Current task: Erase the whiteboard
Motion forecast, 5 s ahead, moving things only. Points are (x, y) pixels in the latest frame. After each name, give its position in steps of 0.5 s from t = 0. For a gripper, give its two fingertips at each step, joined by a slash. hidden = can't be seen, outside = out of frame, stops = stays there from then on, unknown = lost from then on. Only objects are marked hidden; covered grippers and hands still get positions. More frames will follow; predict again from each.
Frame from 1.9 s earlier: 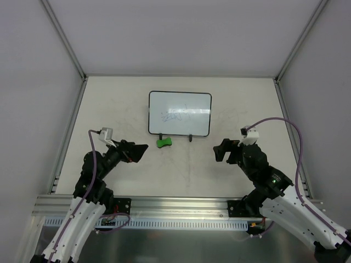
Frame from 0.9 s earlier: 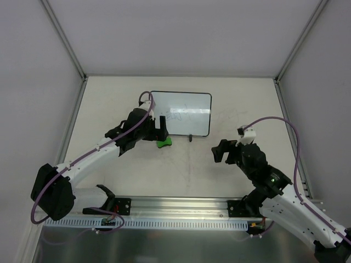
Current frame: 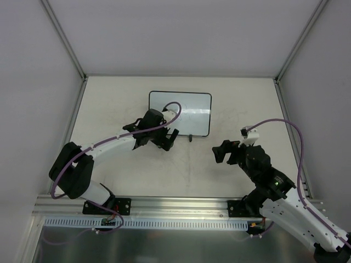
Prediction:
left gripper: (167, 150)/(178, 130) (165, 152)/(175, 132) (165, 151)/(175, 132) (166, 149)/(177, 130) (165, 150)/(176, 132) (167, 153)/(178, 135) (166, 150)/(175, 133) (166, 150)/(175, 132) (163, 154)/(172, 136) (160, 155)/(166, 136) (159, 148)/(160, 132)
right gripper: (217, 162)/(229, 163) (216, 162)/(228, 163) (217, 162)/(229, 163) (218, 162)/(230, 163) (218, 162)/(230, 163) (218, 162)/(230, 163) (218, 162)/(230, 163) (218, 162)/(230, 163) (218, 162)/(230, 163) (213, 155)/(226, 157) (213, 127)/(228, 133)

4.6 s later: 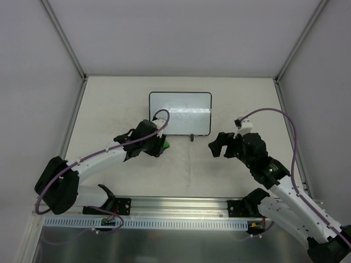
green bone-shaped eraser: (163, 144) (160, 137) (160, 133) (160, 129) (160, 129) (158, 124) (157, 122) (161, 119) (164, 114) stops
left gripper: (160, 155)/(166, 136) (159, 147)/(160, 131) (160, 142)/(159, 128) (160, 138)/(157, 124) (159, 138)/(157, 124) (158, 134)/(157, 119) (157, 131)/(156, 116) (160, 128)/(161, 112) (163, 121)/(165, 107) stops
right gripper: (212, 154)/(225, 157) (213, 124)/(228, 130) (217, 100)/(230, 107) (213, 96)/(224, 102) (211, 93)/(220, 97) (207, 96)/(213, 99) (206, 98)/(209, 99) stops

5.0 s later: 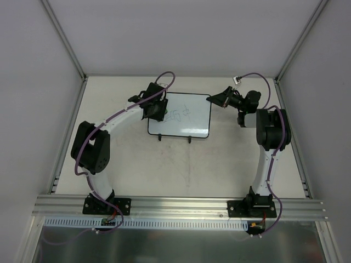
green bone-shaped eraser: (162, 115) (159, 127) (162, 118) (164, 116) (166, 127) (167, 120) (169, 110) (173, 130) (175, 115) (176, 112) (179, 117)
left gripper: (162, 119)/(166, 108) (154, 128)/(163, 129) (156, 120)/(165, 121) (159, 117)/(168, 119) (160, 128)/(170, 130) (162, 121)/(171, 123) (163, 111)/(173, 113) (167, 131)/(177, 133) (169, 116)/(178, 118) (171, 114)/(180, 115) (173, 118)/(182, 120)

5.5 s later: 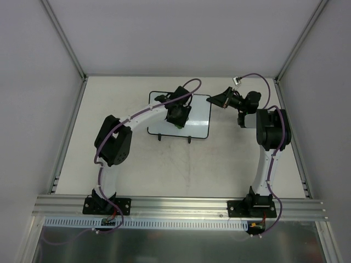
green bone-shaped eraser: (181, 122) (174, 114) (171, 112) (173, 120) (175, 125) (178, 120) (178, 110) (178, 108) (180, 115) (181, 127) (180, 117)
left gripper: (175, 123)/(185, 125) (168, 115)/(178, 117) (165, 112)/(175, 115) (167, 119)/(177, 123) (169, 125)/(179, 129) (172, 119)/(182, 123) (172, 109)/(182, 113) (172, 107)/(183, 111) (174, 114)/(184, 119) (175, 126)/(185, 131) (174, 116)/(184, 121)

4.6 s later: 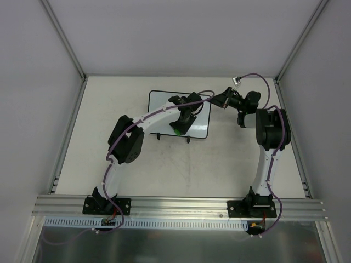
green bone-shaped eraser: (182, 129) (180, 115) (173, 105) (177, 112) (173, 117) (147, 136) (129, 143) (132, 144) stops
left gripper: (175, 127)/(185, 133) (174, 114)/(184, 119) (167, 105)/(177, 108) (171, 112)/(180, 115) (166, 118)/(176, 120) (140, 139)/(150, 139) (123, 146)/(136, 144) (124, 147)/(139, 143) (123, 145)/(141, 139) (126, 141)/(136, 131) (134, 135)/(124, 119)
right gripper: (206, 99)/(208, 100) (206, 99)/(208, 100) (206, 99)/(208, 100) (206, 99)/(208, 100) (206, 99)/(208, 100) (206, 99)/(208, 100) (206, 99)/(208, 100) (205, 99)/(208, 101) (203, 100)/(210, 104) (211, 101)/(218, 108) (222, 104)/(233, 114)

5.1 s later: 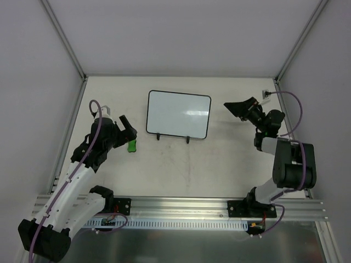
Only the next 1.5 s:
left gripper: (136, 134)/(122, 116) (136, 135)/(120, 120) (135, 137)/(116, 125) (135, 139)/(115, 127)
right gripper: (224, 104)/(235, 116) (234, 118)/(241, 133) (232, 133)/(239, 147) (230, 141)/(237, 153)

